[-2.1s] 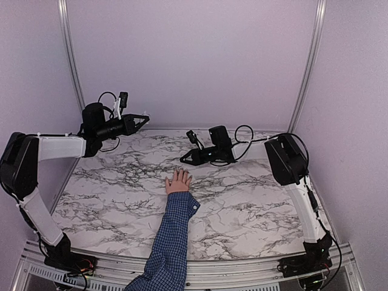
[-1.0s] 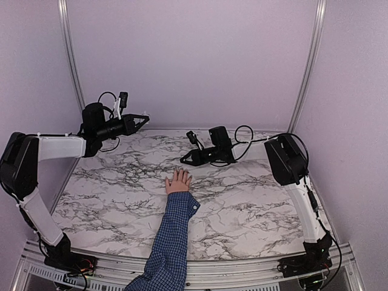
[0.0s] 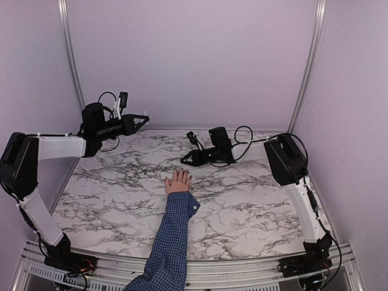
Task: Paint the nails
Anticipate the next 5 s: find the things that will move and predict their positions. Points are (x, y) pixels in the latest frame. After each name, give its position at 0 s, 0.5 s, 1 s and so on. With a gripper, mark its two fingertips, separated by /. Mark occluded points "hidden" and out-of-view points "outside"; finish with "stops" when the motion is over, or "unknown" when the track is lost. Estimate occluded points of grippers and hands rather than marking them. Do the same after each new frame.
clear nail polish bottle: (145, 117) (145, 117) (145, 118) (148, 119) (154, 121) (159, 123) (158, 126) (167, 127) (171, 132) (169, 135) (168, 136)
white brush cap: (182, 162) (182, 159) (182, 154) (189, 139) (200, 113) (208, 90) (189, 88) (188, 78) (177, 92) (174, 103) (173, 107)
robot's left gripper: (145, 119)/(147, 119) (144, 118)/(146, 118) (144, 119)/(146, 119) (146, 118)/(148, 118) (154, 119)/(156, 121) (160, 123)/(161, 126) (160, 127)/(161, 131) (169, 127)/(170, 131) (173, 131)/(175, 136) (171, 134)/(172, 138) (170, 135)/(171, 140)
robot's right gripper: (182, 162)/(184, 161) (182, 160)/(183, 160) (183, 155)/(184, 154) (186, 136)/(187, 136) (195, 113)/(196, 113) (208, 89)/(209, 88) (187, 89)/(188, 88) (186, 78)/(187, 76) (172, 97)/(172, 95) (171, 105)/(172, 103) (170, 108)/(171, 106)

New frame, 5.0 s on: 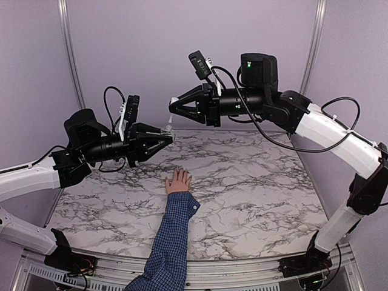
white brush cap: (173, 107) (172, 108) (172, 114) (171, 120) (170, 123) (170, 121) (169, 120) (168, 118) (171, 119) stops
robot's right gripper: (170, 108)/(171, 106) (169, 111)/(170, 108) (169, 115)/(170, 112) (168, 123)/(168, 120) (167, 125)/(168, 123) (167, 123)/(168, 121) (167, 125)/(168, 121) (167, 128)/(168, 120) (177, 120)/(176, 108) (174, 121)/(173, 111) (174, 117)/(173, 113)

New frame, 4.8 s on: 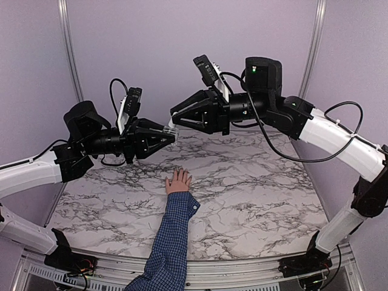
clear nail polish bottle: (171, 135) (173, 134) (175, 133) (175, 132) (176, 132) (176, 132) (174, 126) (171, 116) (172, 117) (173, 117) (179, 123)
white brush cap: (173, 121) (175, 119) (176, 118) (177, 117) (178, 117) (179, 117) (176, 112) (171, 103) (171, 106) (175, 105) (179, 108)
robot's left gripper: (175, 134)/(174, 138) (177, 135)/(176, 140) (177, 130)/(177, 135) (175, 123)/(176, 127) (176, 125)/(176, 129) (180, 131)/(179, 135) (178, 127)/(178, 132) (171, 114)/(174, 118) (171, 116)/(175, 118) (173, 115)/(177, 118) (185, 121)/(184, 125)
robot's right gripper: (174, 119)/(173, 113) (174, 118)/(173, 115) (173, 115)/(173, 112) (173, 108)/(174, 106) (175, 120)/(174, 111) (178, 120)/(175, 114) (175, 114)/(174, 111) (169, 102)/(170, 101) (169, 104)/(171, 103) (174, 106)/(180, 102) (188, 106)/(184, 97)

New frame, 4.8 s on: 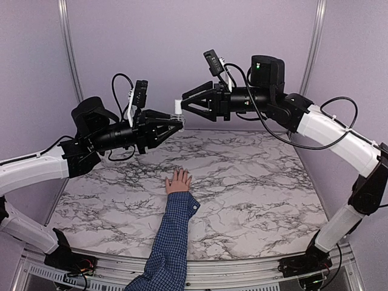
clear nail polish bottle: (178, 121) (180, 125) (182, 128) (182, 129) (182, 127) (180, 122) (177, 117) (176, 126) (179, 131) stops
white brush cap: (178, 107) (180, 110) (182, 112) (183, 113) (182, 110) (181, 106) (178, 103) (178, 110) (181, 115) stops
robot's left gripper: (180, 120)/(181, 124) (185, 124)/(184, 128) (186, 128)/(184, 132) (186, 128)/(184, 132) (186, 125)/(184, 129) (182, 118)/(182, 122) (178, 114)/(179, 118) (182, 127)/(181, 131) (183, 131)/(181, 135) stops
robot's right gripper: (183, 105)/(184, 98) (194, 104)/(187, 94) (191, 103)/(181, 96) (180, 110)/(175, 107) (178, 115)/(176, 113) (174, 109)/(173, 107) (173, 109)/(172, 103) (186, 113)/(180, 105) (189, 115)/(182, 109) (186, 116)/(181, 111) (182, 120)/(181, 118)

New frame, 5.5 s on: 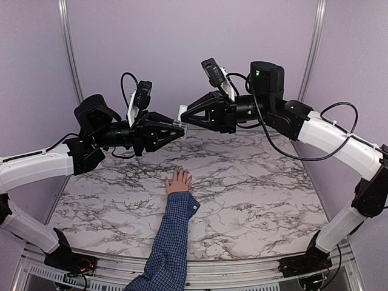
clear nail polish bottle: (181, 129) (178, 115) (175, 118) (178, 125) (183, 131) (184, 132) (181, 122) (175, 115) (175, 115) (179, 122) (183, 131)
white brush cap: (182, 113) (179, 101) (177, 105) (180, 111) (185, 116) (185, 118) (182, 107) (175, 102) (176, 102) (180, 108) (185, 116)
robot's left gripper: (184, 126)/(183, 131) (179, 112)/(181, 116) (173, 114)/(176, 117) (181, 122)/(181, 126) (186, 132)/(184, 136) (187, 130)/(185, 135) (183, 118)/(184, 122) (175, 113)/(179, 116) (175, 113)/(179, 116) (182, 123)/(183, 127) (188, 129)/(186, 133)
robot's right gripper: (182, 118)/(180, 116) (176, 105)/(177, 104) (170, 109)/(174, 106) (184, 116)/(183, 105) (187, 118)/(182, 108) (183, 113)/(181, 111) (179, 103)/(179, 101) (172, 98)/(174, 97) (172, 108)/(180, 104) (185, 106)/(190, 95) (192, 121)/(188, 106)

